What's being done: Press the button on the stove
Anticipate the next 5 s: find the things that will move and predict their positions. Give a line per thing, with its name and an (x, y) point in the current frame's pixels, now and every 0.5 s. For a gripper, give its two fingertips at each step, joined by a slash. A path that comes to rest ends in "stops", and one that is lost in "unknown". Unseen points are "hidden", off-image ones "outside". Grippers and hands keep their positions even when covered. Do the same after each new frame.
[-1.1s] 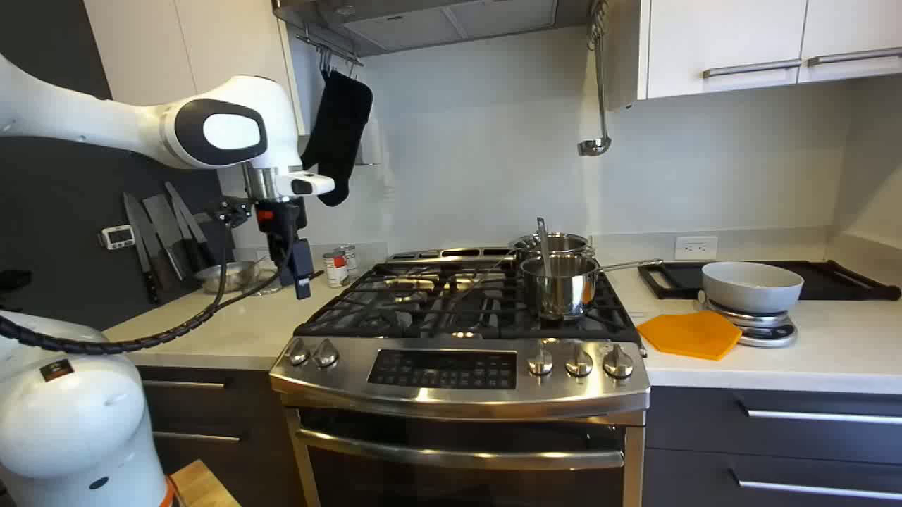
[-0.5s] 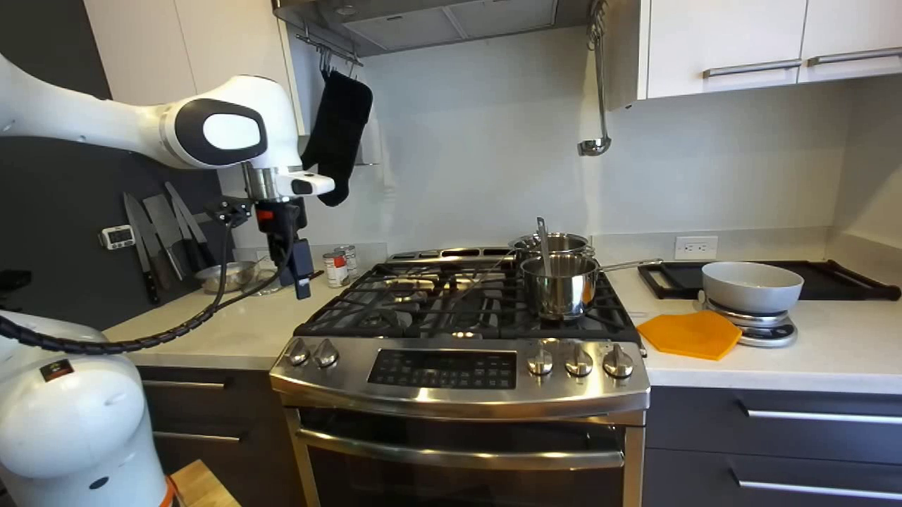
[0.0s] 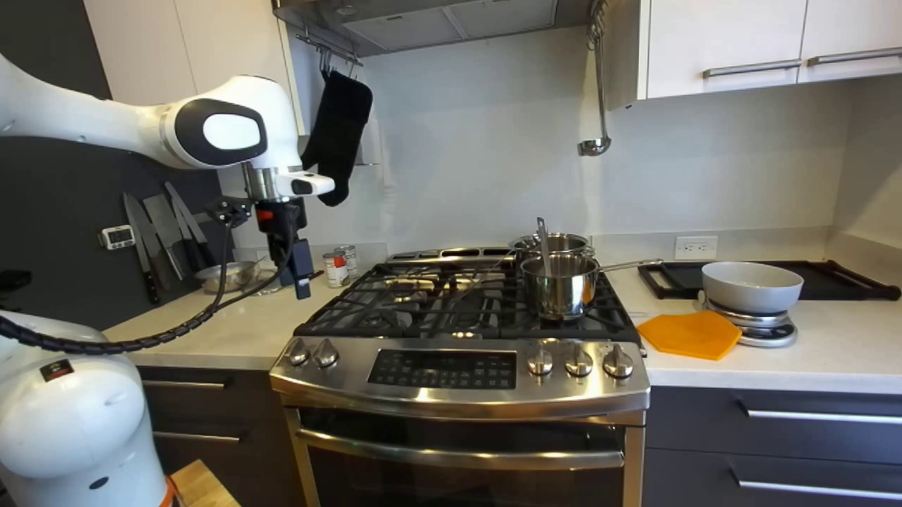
gripper: (307, 299)/(291, 287) (313, 295)/(299, 283) (364, 290)/(359, 273) (395, 316)/(397, 293) (427, 338)/(430, 323) (442, 352)/(442, 351) (450, 365)/(450, 364) (451, 363)/(451, 362) (457, 373)/(457, 373) stops

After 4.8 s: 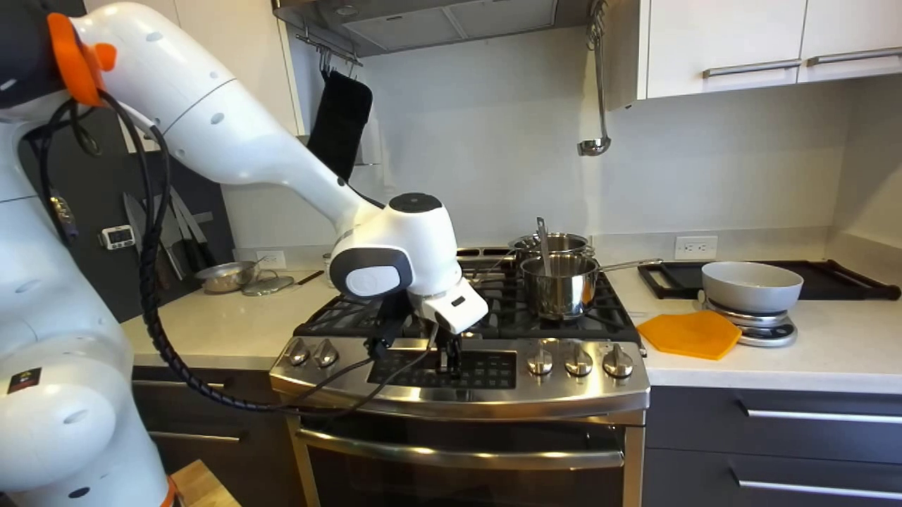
gripper: (457, 378)/(457, 378) (463, 380)/(463, 379) (466, 383)/(466, 383) (465, 385)/(465, 384) (463, 385)/(463, 385) (464, 385)/(464, 385) (467, 351)/(467, 351) (420, 331)/(420, 331) (385, 330)/(385, 330) (364, 329)/(362, 315) (356, 317)/(334, 299)

